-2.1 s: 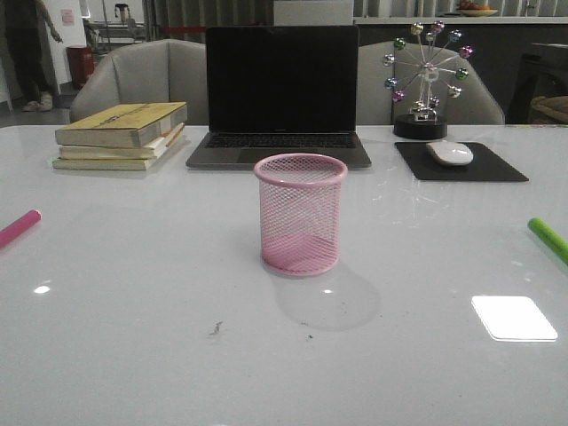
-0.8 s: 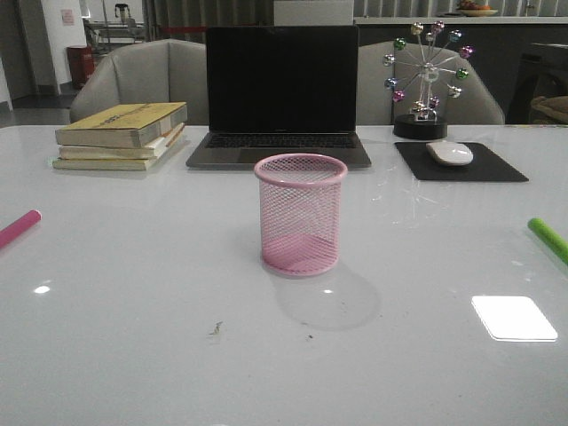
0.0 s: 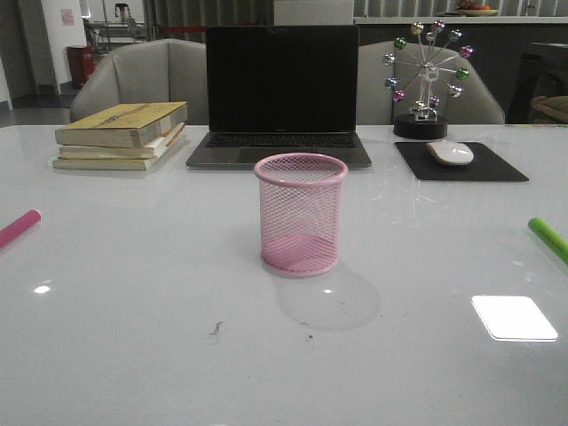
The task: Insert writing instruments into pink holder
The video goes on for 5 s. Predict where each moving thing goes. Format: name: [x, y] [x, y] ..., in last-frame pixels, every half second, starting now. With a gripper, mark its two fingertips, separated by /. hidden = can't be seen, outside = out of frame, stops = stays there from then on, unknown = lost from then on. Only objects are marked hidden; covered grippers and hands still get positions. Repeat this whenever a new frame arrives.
green pen: [556, 246] [556, 246] [556, 246] [556, 245] [558, 243] [529, 167] [383, 63] [296, 141] [293, 195] stops
robot's right gripper: outside outside outside [535, 230]/outside [538, 236]/[565, 237] [510, 139]/[536, 138] outside [279, 104]/[302, 103] [287, 37]/[334, 39] [426, 55]/[467, 51] [432, 56]/[471, 54]

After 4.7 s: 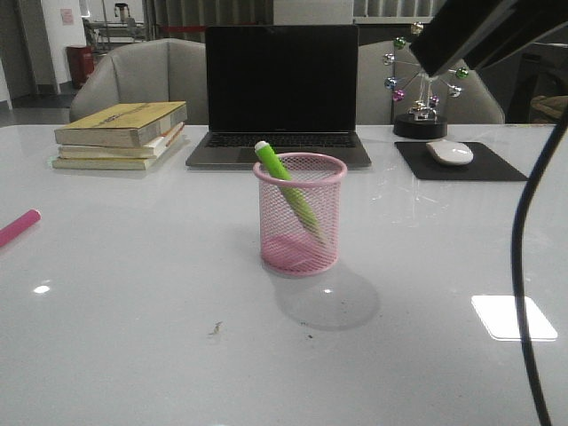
pink pen: [12, 232] [12, 232] [11, 231] [10, 231] [9, 228] [17, 116] [212, 70] [309, 132] [309, 181] [310, 199] [310, 199]
robot's left gripper: outside outside [1, 205]/[49, 204] [15, 228]/[52, 229] [25, 223]/[42, 223] [34, 78]/[53, 79] outside [325, 60]/[345, 59] [314, 61]/[355, 59] outside outside
robot's right gripper: [431, 55]/[471, 53] [432, 56]/[471, 54] [432, 56]/[471, 54] [432, 56]/[471, 54] [432, 56]/[471, 54] [432, 56]/[471, 54] [432, 56]/[471, 54] [432, 56]/[471, 54] [432, 56]/[471, 54] [432, 56]/[471, 54] [443, 75]/[482, 71]

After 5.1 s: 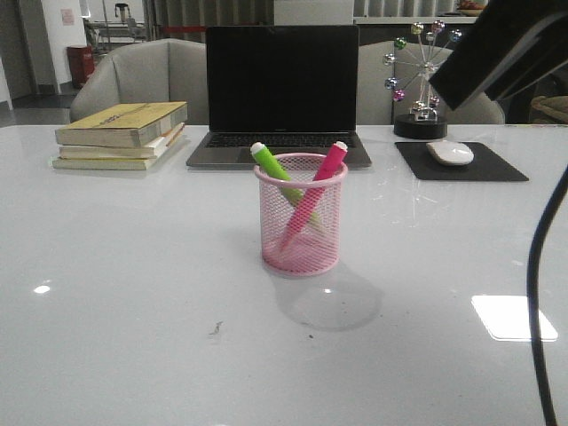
robot's right gripper: [452, 87]/[491, 83] [545, 97]/outside outside outside outside outside outside outside outside outside outside

